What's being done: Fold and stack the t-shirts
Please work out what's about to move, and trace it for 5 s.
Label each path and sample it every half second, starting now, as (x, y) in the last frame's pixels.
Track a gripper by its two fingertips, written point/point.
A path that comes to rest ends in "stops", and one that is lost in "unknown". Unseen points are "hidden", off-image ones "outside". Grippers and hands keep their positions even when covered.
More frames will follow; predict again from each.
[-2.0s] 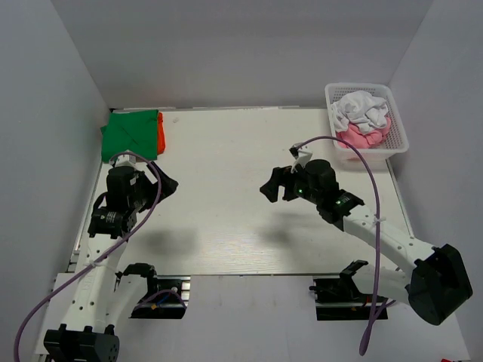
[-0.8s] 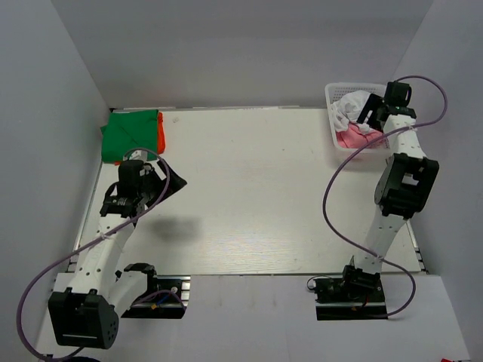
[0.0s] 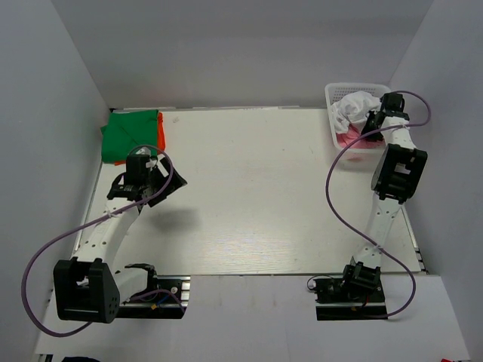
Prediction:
pink t-shirt: (364, 134) (369, 127) (384, 102) (388, 94) (367, 131) (366, 134) (364, 134) (376, 106) (323, 77) (262, 154) (246, 185)
white t-shirt: (357, 110) (358, 103) (372, 75) (376, 67) (362, 109) (361, 112) stops
robot's left gripper: (167, 196)/(186, 182) (166, 192)/(185, 179) (164, 188)/(183, 176) (163, 188)/(182, 175) (165, 190)/(184, 177) (166, 193)/(185, 180) (166, 194)/(185, 181) (164, 192)/(183, 179) (163, 188)/(182, 175) (160, 190)/(179, 177) (174, 203)/(192, 190)
robot's right gripper: (362, 138)/(363, 139) (374, 111)/(374, 111) (405, 59)/(406, 59) (410, 47)/(411, 47) (380, 82)/(404, 89) (367, 111)/(388, 119) (359, 144)/(359, 144) (381, 95)/(381, 95) (346, 19)/(347, 18) (275, 133)/(287, 133) (287, 187)/(307, 188)

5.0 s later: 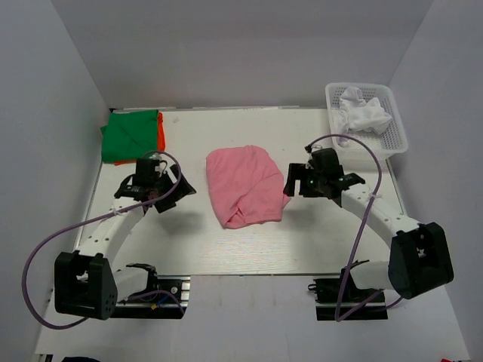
pink t-shirt: (246, 185) (246, 185) (246, 185) (246, 185) (251, 189) (254, 191) (254, 191) (254, 190) (268, 173) (260, 138) (260, 165)
robot's left gripper: (177, 204)/(195, 191) (229, 209)/(252, 208) (270, 210)/(286, 214) (273, 214)/(273, 214) (278, 189)/(278, 189) (262, 197)/(270, 199) (261, 204)/(263, 204) (262, 198)/(262, 198) (242, 152)/(242, 152) (115, 105)/(115, 105) (161, 92)/(161, 92)
robot's right gripper: (285, 190)/(306, 191) (297, 204)/(320, 208) (331, 188)/(354, 199) (326, 192)/(349, 201) (297, 196)/(317, 201) (284, 200)/(302, 202) (276, 213)/(292, 210) (279, 215)/(279, 215) (301, 150)/(301, 150) (380, 91)/(380, 91) (352, 74)/(352, 74)

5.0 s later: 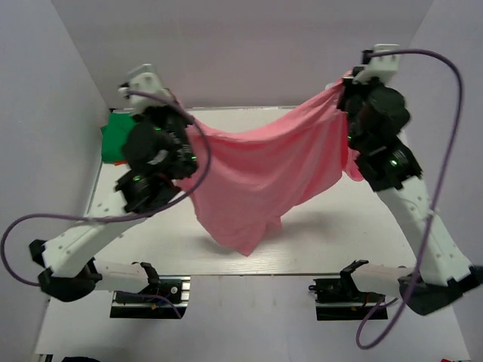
pink t-shirt: (260, 166) (236, 117) (243, 108) (239, 153) stops
robot's left gripper: (162, 92)/(162, 92) (164, 43)/(164, 43) (139, 85)/(139, 85) (176, 227)/(199, 215) (182, 202)/(205, 192) (177, 218)/(200, 209) (180, 222)/(202, 213) stops
robot's right gripper: (352, 74)/(352, 74) (322, 52)/(322, 52) (328, 81)/(328, 81) (301, 189)/(323, 191) (301, 183)/(321, 186) (303, 185)/(319, 187) (306, 188)/(312, 189) (311, 187)/(322, 189) (306, 191)/(312, 193) (310, 191)/(310, 191) (318, 177)/(318, 177)

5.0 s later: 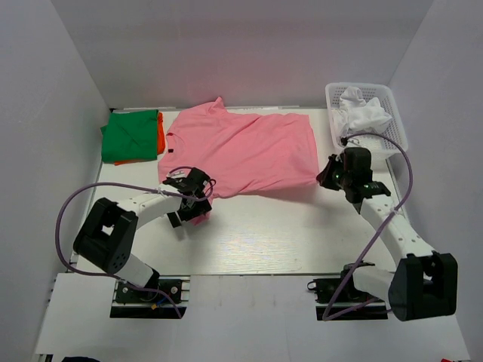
pink t-shirt: (237, 153) (236, 160) (236, 161) (236, 161) (236, 161) (236, 161) (237, 159) (232, 145) (220, 152) (251, 197) (234, 221)
robot's left gripper: (181, 224)/(203, 214) (174, 236)/(197, 225) (183, 231)/(187, 228) (178, 223)/(193, 216) (182, 223)/(197, 218) (189, 224)/(194, 223) (182, 212)/(182, 212) (116, 118)/(116, 118) outside (105, 55)/(105, 55) (169, 139)/(187, 135)
robot's right gripper: (318, 177)/(318, 177) (315, 202)/(315, 202) (315, 201)/(315, 201) (315, 199)/(315, 199) (316, 200)/(316, 200) (317, 201)/(317, 201) (318, 196)/(318, 196) (358, 126)/(358, 126) (439, 97)/(439, 97) (377, 90)/(377, 90) (313, 158)/(325, 158)

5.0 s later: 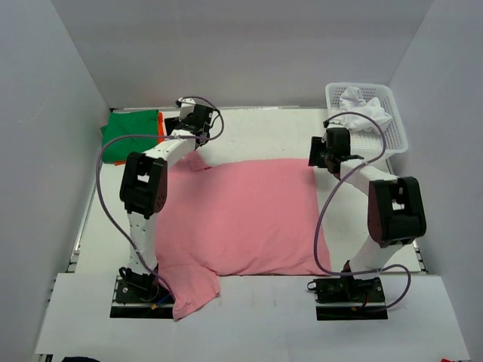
pink t-shirt: (232, 222) (230, 220) (230, 220) (241, 192) (243, 181) (243, 178) stops
robot's left gripper: (168, 140)/(188, 136) (162, 140)/(185, 130) (167, 185)/(188, 177) (187, 152)/(206, 146) (189, 132)/(210, 128) (179, 200)/(203, 191) (177, 257)/(198, 242) (179, 257)/(189, 248) (186, 247)/(186, 247) (185, 240)/(185, 240) (187, 229)/(187, 229)
robot's right gripper: (311, 158)/(325, 159) (294, 156)/(314, 157) (283, 177)/(302, 178) (292, 155)/(312, 160) (297, 135)/(317, 137) (304, 177)/(325, 183) (311, 181)/(332, 189) (315, 190)/(337, 198) (318, 205)/(340, 215) (320, 220)/(334, 226) (326, 221)/(326, 221)

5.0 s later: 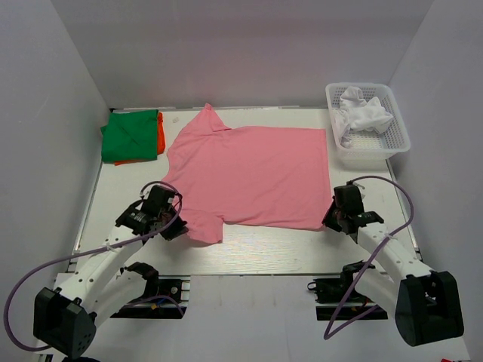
pink t-shirt: (243, 176) (245, 171) (245, 161) (245, 158) (245, 157) (245, 157) (245, 169) (244, 182) stops
robot's left gripper: (186, 230)/(186, 230) (192, 182)/(192, 182) (191, 151)/(191, 151) (180, 145)/(180, 145) (175, 141)/(194, 129) (174, 180)/(194, 169) (169, 201)/(188, 189) (163, 213)/(185, 199) (196, 197)/(216, 196) (198, 193)/(210, 194) (205, 186)/(205, 186)
robot's right gripper: (326, 221)/(326, 221) (325, 203)/(325, 203) (327, 182)/(327, 182) (330, 171)/(330, 171) (320, 158)/(338, 166) (299, 171)/(319, 178) (299, 181)/(319, 188) (300, 199)/(322, 203) (301, 191)/(323, 194) (304, 195)/(326, 198) (306, 195)/(329, 198)

